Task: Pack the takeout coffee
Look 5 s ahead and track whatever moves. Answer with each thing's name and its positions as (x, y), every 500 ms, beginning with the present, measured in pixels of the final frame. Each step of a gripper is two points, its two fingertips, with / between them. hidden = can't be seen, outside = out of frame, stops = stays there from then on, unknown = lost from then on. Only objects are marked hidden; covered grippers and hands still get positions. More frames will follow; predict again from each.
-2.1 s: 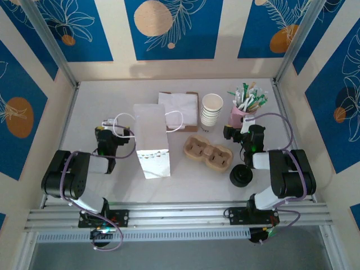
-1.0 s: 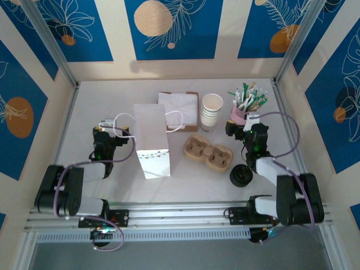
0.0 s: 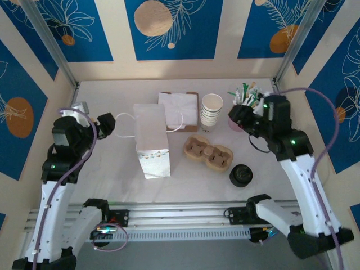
paper coffee cup: (211, 106) (211, 106) (211, 106) (211, 105) (216, 91) (219, 107) (213, 143) (210, 169) (211, 163) (203, 172) (202, 173)
robot's left gripper: (93, 119)/(110, 114) (97, 130)/(112, 126) (76, 135)/(95, 127) (75, 136)/(94, 128) (76, 136)/(95, 128) (75, 137)/(94, 128) (77, 141)/(93, 133) (89, 147)/(102, 141) (93, 149)/(105, 144) (101, 152)/(113, 147) (103, 152)/(115, 147)
robot's right gripper: (232, 111)/(239, 116) (220, 103)/(227, 108) (218, 102)/(224, 105) (221, 103)/(222, 104) (228, 89)/(228, 89) (233, 105)/(234, 105) (217, 158)/(217, 158) (222, 164)/(222, 164) (223, 158)/(223, 158) (214, 168)/(215, 168) (211, 168)/(216, 169)

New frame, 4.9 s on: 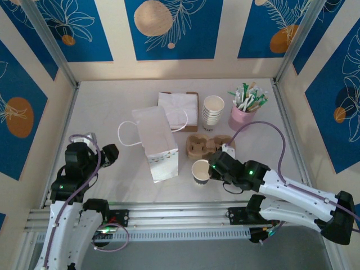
black cup lid: (241, 175) (241, 175) (241, 175) (241, 175) (241, 175) (242, 173) (242, 170) (236, 166) (211, 162) (204, 167) (203, 169)
robot's right gripper: (212, 168)/(215, 168) (219, 159)/(233, 163) (238, 164)/(252, 175) (235, 167)/(250, 178) (236, 168)/(251, 179) (236, 168)/(250, 178) (237, 166)/(251, 176) (233, 159)/(247, 167) (203, 164)/(219, 163) (199, 168)/(214, 165) (197, 170)/(213, 166)

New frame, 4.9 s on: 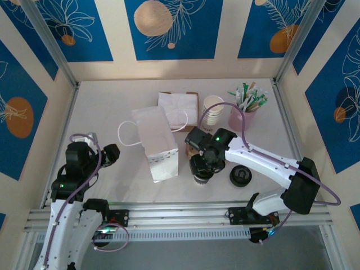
paper coffee cup: (202, 172) (202, 172) (200, 172) (199, 173) (199, 173) (199, 173) (200, 172) (203, 172) (214, 171) (219, 171) (219, 170)
black cup lid: (203, 169) (202, 169) (201, 168) (200, 170) (199, 170) (199, 170) (200, 170) (204, 169) (215, 169) (220, 169) (220, 168)
robot's right gripper: (197, 170)/(213, 166) (196, 170)/(212, 166) (195, 169)/(211, 165) (194, 171)/(210, 167) (193, 171)/(209, 167) (193, 171)/(210, 167) (194, 172)/(209, 168) (195, 171)/(211, 168) (209, 169)/(225, 168) (212, 168)/(229, 169) (212, 168)/(229, 168)

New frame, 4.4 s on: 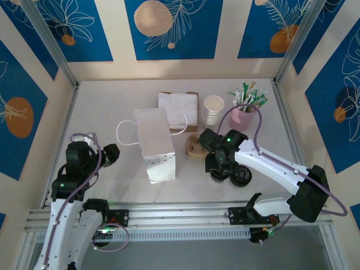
robot's right gripper: (212, 169)/(230, 169) (211, 168)/(229, 168) (212, 167)/(231, 169) (215, 165)/(231, 167) (215, 165)/(232, 168) (213, 169)/(234, 171) (214, 167)/(233, 169) (212, 159)/(227, 155) (211, 164)/(219, 153) (217, 178)/(224, 162) (218, 175)/(225, 159)

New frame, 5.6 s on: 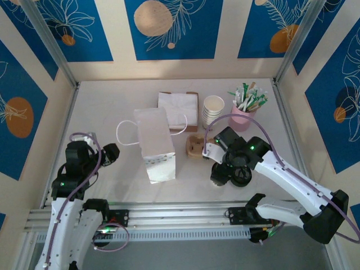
robot's right gripper: (215, 176)/(223, 155) (217, 176)/(225, 156) (218, 176)/(225, 161) (217, 178)/(223, 162) (216, 172)/(225, 156) (215, 175)/(223, 157) (214, 174)/(224, 155) (216, 138)/(237, 129) (208, 141)/(226, 139) (202, 146)/(220, 143) (205, 144)/(220, 142)

